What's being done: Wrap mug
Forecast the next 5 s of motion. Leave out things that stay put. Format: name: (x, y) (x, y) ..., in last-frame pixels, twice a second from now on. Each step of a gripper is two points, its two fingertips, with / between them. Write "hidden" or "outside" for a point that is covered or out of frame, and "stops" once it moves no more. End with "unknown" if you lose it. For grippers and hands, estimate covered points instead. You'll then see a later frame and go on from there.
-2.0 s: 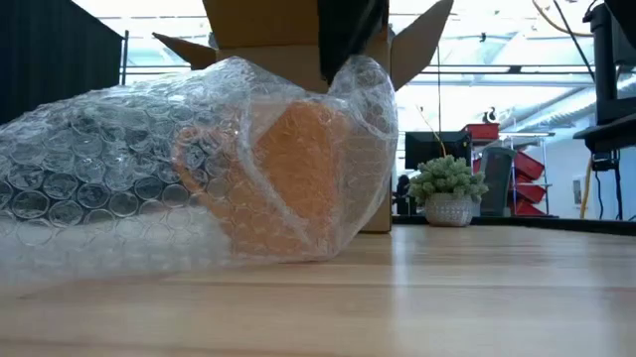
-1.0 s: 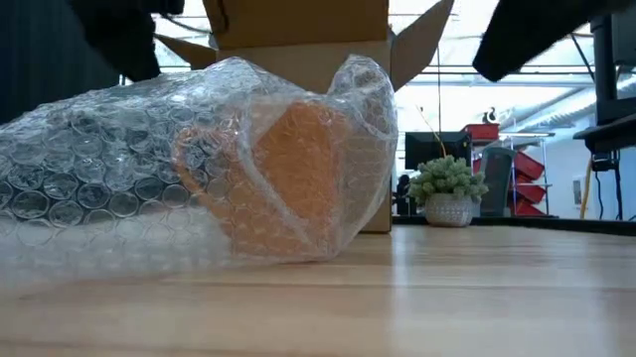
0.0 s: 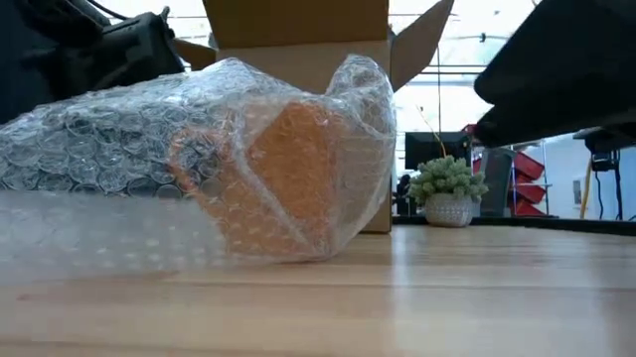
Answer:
orange mug: (274, 178) (274, 178) (274, 178) (279, 178) (293, 178) (300, 180) (295, 180) (292, 179) stops
clear bubble wrap sheet: (198, 177) (198, 177) (198, 174) (203, 159) (238, 145) (254, 144) (242, 156) (247, 155) (256, 151) stops
left gripper: (97, 169)/(65, 164) (91, 164)/(81, 164) (167, 137)/(158, 137) (220, 99)/(212, 99) (267, 68)/(259, 68) (288, 71)/(280, 72) (322, 111)/(314, 116) (322, 119)/(314, 124) (313, 117)/(305, 122) stops
right gripper: (475, 87)/(478, 139) (478, 107)/(477, 148) (468, 120)/(471, 157) (456, 126)/(463, 161) (436, 132)/(447, 165) (355, 143)/(379, 167) (337, 163)/(363, 180) (337, 102)/(358, 115) (338, 20)/(353, 30) (399, 13)/(402, 55) (373, 44)/(407, 82)

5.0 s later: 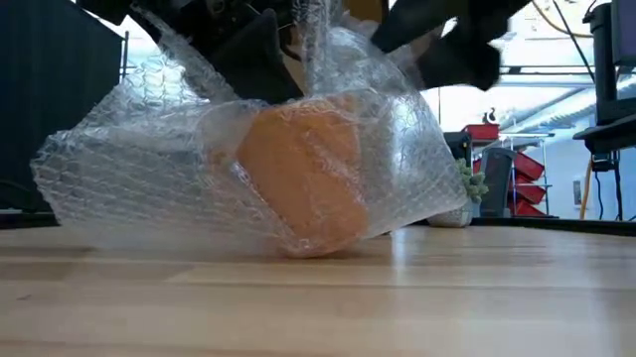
orange mug: (290, 177) (302, 176) (314, 175) (329, 173) (328, 179) (329, 180) (332, 179) stops
clear bubble wrap sheet: (258, 151) (262, 154) (266, 158) (270, 145) (285, 155) (291, 158) (295, 157) (299, 157) (300, 154) (300, 151) (301, 149)
left gripper: (314, 116)/(306, 121) (313, 96)/(305, 102) (312, 76)/(304, 83) (291, 73)/(282, 79) (303, 100)/(294, 105) (308, 107)/(298, 112) (307, 107)/(298, 112) (307, 107)/(297, 112) (294, 115)/(283, 120) (277, 124)/(266, 129) (268, 129)/(256, 134)
right gripper: (373, 44)/(407, 82) (359, 82)/(387, 108) (346, 121)/(367, 134) (351, 133)/(369, 143) (345, 130)/(362, 140) (346, 134)/(364, 143) (349, 141)/(369, 148) (352, 147)/(375, 153) (356, 135)/(379, 140) (360, 118)/(384, 123) (368, 109)/(392, 114)

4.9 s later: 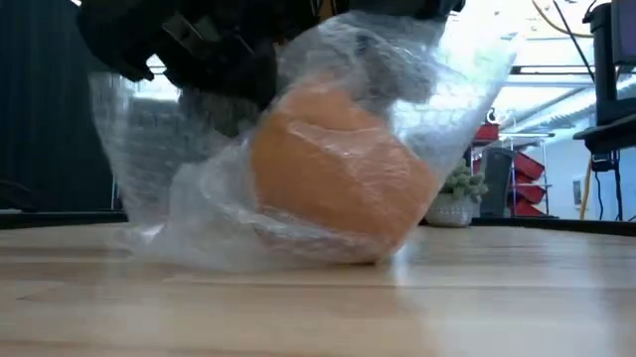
orange mug: (336, 177) (331, 175) (326, 173) (321, 172) (320, 172) (314, 172) (316, 168) (327, 162) stops
clear bubble wrap sheet: (300, 149) (304, 150) (309, 152) (313, 154) (319, 154) (313, 155) (313, 155) (331, 151) (338, 148) stops
left gripper: (264, 132)/(252, 137) (284, 119)/(273, 124) (303, 106)/(293, 111) (323, 93)/(313, 98) (321, 93)/(311, 98) (306, 93)/(296, 98) (299, 80)/(289, 85) (303, 59)/(294, 65) (303, 59)/(293, 65) (301, 71)/(292, 77) (296, 83)/(286, 89)
right gripper: (363, 104)/(388, 109) (388, 128)/(411, 133) (412, 152)/(434, 157) (437, 177)/(457, 180) (403, 137)/(429, 142) (368, 109)/(394, 114) (353, 110)/(374, 115) (362, 117)/(380, 122) (363, 115)/(382, 119) (356, 107)/(375, 112) (346, 96)/(367, 100)

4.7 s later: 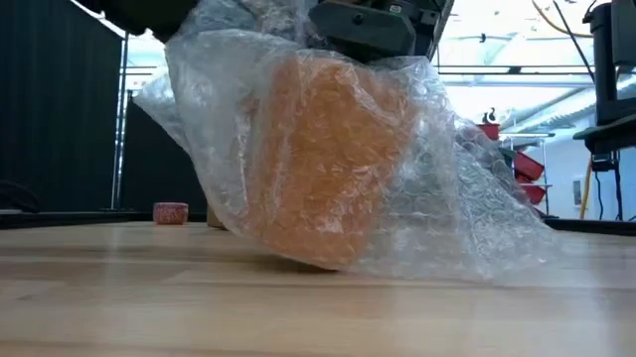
orange mug: (327, 161) (326, 165) (324, 169) (325, 173) (331, 173) (347, 172) (358, 172) (363, 172) (363, 172) (363, 168) (359, 169)
clear bubble wrap sheet: (338, 150) (343, 153) (349, 156) (355, 159) (364, 160) (380, 159) (394, 161) (401, 164) stops
left gripper: (301, 76)/(291, 82) (292, 87)/(282, 93) (283, 98)/(273, 104) (276, 107)/(266, 113) (279, 106)/(269, 111) (280, 105)/(270, 110) (278, 105)/(268, 111) (277, 107)/(267, 113) (273, 114)/(263, 120) stops
right gripper: (353, 104)/(373, 109) (342, 90)/(363, 93) (331, 76)/(353, 77) (333, 69)/(356, 69) (349, 100)/(368, 101) (353, 84)/(371, 85) (359, 79)/(376, 79) (362, 104)/(377, 104) (363, 112)/(378, 112) (363, 107)/(378, 107) (367, 83)/(382, 83)

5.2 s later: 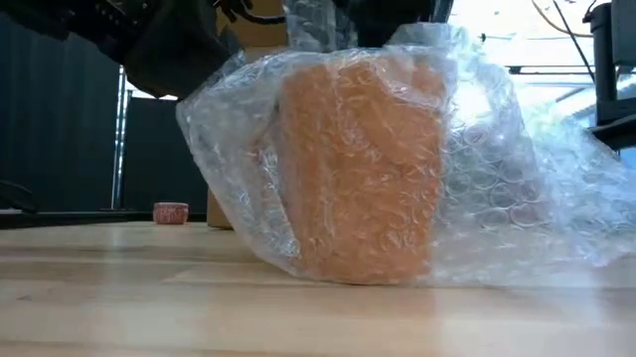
orange mug: (357, 171) (358, 171) (364, 170) (378, 169) (386, 171) stops
clear bubble wrap sheet: (399, 162) (401, 162) (404, 162) (412, 164) (417, 162) (412, 160) (409, 159) stops
left gripper: (270, 118)/(260, 124) (270, 118)/(260, 124) (271, 118)/(261, 124) (273, 117)/(264, 123) (273, 117)/(263, 123) (254, 66)/(232, 73) (240, 56)/(204, 60) (250, 85)/(207, 87) (265, 94)/(240, 102) (290, 77)/(269, 85) (314, 60)/(298, 67)
right gripper: (370, 69)/(385, 69) (368, 60)/(383, 60) (368, 72)/(383, 72) (375, 99)/(390, 99) (383, 87)/(397, 87) (383, 87)/(397, 87) (383, 87)/(397, 87) (383, 87)/(397, 87) (383, 87)/(398, 87) (392, 86)/(407, 86) (402, 85)/(417, 85)

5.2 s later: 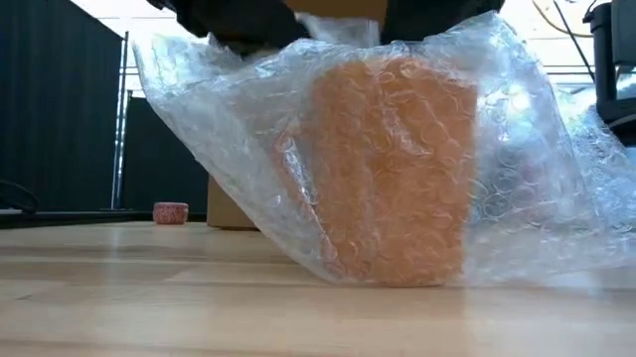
orange mug: (387, 171) (390, 167) (392, 168) (393, 166) (386, 161) (383, 157) (398, 155) (414, 152) (424, 152) (426, 156) (424, 159)
clear bubble wrap sheet: (405, 156) (387, 151) (385, 153) (385, 152) (380, 151) (378, 149) (390, 145) (402, 142) (403, 139) (386, 136) (383, 136)
left gripper: (324, 53)/(310, 60) (318, 54)/(306, 60) (322, 65)/(310, 72) (321, 70)/(309, 77) (307, 81)/(295, 88) (298, 88)/(286, 95) (308, 84)/(296, 91) (318, 80)/(306, 87) (319, 79)/(307, 86) (306, 83)/(294, 90) (298, 74)/(284, 81)
right gripper: (405, 84)/(420, 84) (409, 81)/(424, 81) (401, 76)/(416, 76) (393, 68)/(408, 68) (393, 77)/(411, 77) (396, 83)/(416, 83) (412, 74)/(432, 74) (428, 65)/(448, 65) (437, 56)/(458, 56) (437, 46)/(461, 46) (437, 30)/(462, 30)

